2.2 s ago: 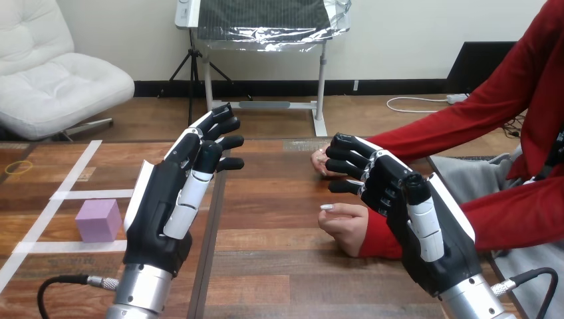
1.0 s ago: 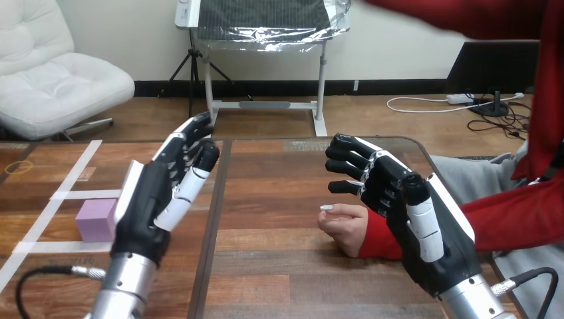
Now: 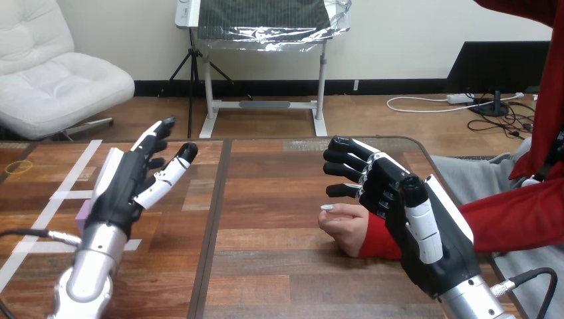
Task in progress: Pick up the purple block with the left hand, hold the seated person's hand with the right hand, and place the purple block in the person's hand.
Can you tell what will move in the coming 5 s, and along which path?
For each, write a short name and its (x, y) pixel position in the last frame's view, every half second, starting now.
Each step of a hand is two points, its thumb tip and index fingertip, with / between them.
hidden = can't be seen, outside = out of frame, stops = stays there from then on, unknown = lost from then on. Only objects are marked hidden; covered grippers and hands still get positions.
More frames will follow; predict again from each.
left robot hand: (192, 145)/(173, 119) (191, 160)/(163, 129) (183, 173)/(155, 139) (170, 176)/(142, 139) (161, 173)/(130, 132) (153, 183)/(121, 139) (144, 205)/(114, 160) (141, 213)/(108, 173) (141, 212)/(106, 177) (140, 216)/(107, 179) (140, 221)/(109, 181)
human hand on the right: outside outside outside (372, 130)/(365, 137) (409, 147)/(403, 157) (426, 151)/(429, 162) (446, 159)/(471, 170) (450, 162)/(471, 174) (447, 164)/(468, 183) (446, 163)/(468, 189) (447, 163)/(469, 194)

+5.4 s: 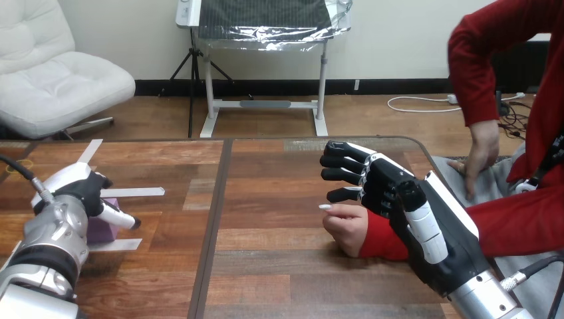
purple block: (97, 221) (97, 221) (97, 221) (97, 221) (100, 224) (100, 234) (96, 241) (97, 244) stops
left robot hand: (139, 225)/(111, 183) (138, 230)/(117, 187) (135, 229)/(118, 184) (130, 231)/(116, 186) (121, 232)/(111, 190) (122, 233)/(109, 191) (127, 239)/(107, 195) (129, 240)/(109, 195) (131, 242)/(110, 195) (128, 243)/(108, 195) (123, 245)/(106, 195)

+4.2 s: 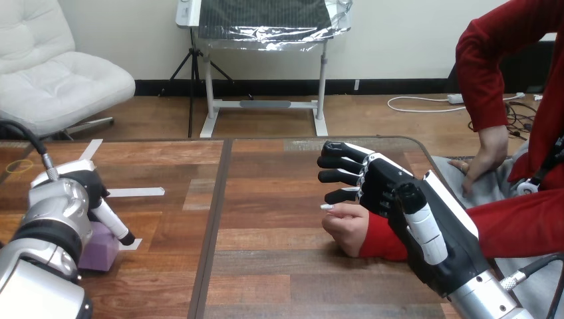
left robot hand: (130, 242)/(109, 195) (126, 244)/(107, 195) (123, 245)/(106, 195) (129, 238)/(105, 193) (134, 231)/(104, 192) (136, 228)/(102, 191) (135, 229)/(100, 191) (134, 232)/(100, 194) (135, 234)/(101, 196) stops

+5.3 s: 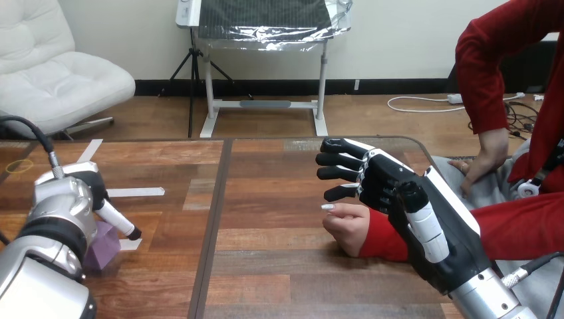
left robot hand: (138, 236)/(107, 198) (139, 236)/(107, 198) (141, 236)/(107, 199) (144, 240)/(108, 204) (141, 246)/(116, 213) (142, 248)/(118, 213) (139, 250)/(118, 213) (135, 253)/(118, 215) (130, 256)/(118, 216) stops

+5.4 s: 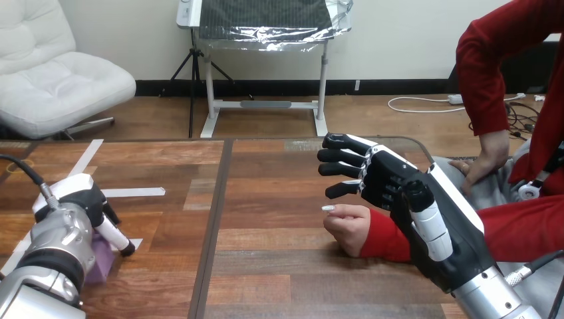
left robot hand: (130, 252)/(118, 222) (130, 253)/(118, 225) (130, 253)/(118, 226) (130, 253)/(119, 226) (131, 253)/(120, 224) (136, 254)/(123, 219) (140, 255)/(127, 213) (147, 249)/(137, 201) (159, 227)/(152, 174) (157, 221)/(155, 164) (138, 238)/(143, 179)

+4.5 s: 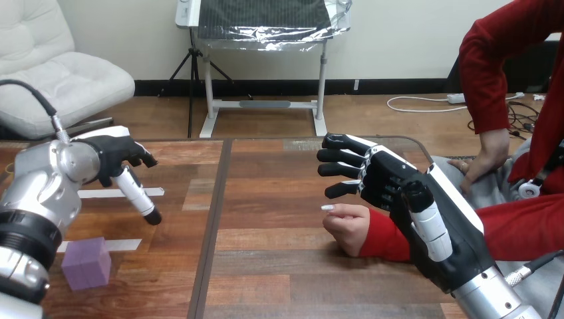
purple block: (87, 263) (87, 263) (87, 263) (85, 263) (82, 263) (80, 263) (79, 263) (77, 263) (75, 263) (74, 260) (75, 258)
left robot hand: (157, 221)/(155, 164) (138, 238)/(143, 179) (119, 255)/(131, 195) (106, 271)/(118, 211) (97, 286)/(105, 227) (91, 290)/(98, 235) (88, 291)/(98, 236) (82, 292)/(96, 237) (75, 290)/(87, 241) (73, 286)/(78, 238) (76, 280)/(73, 235)

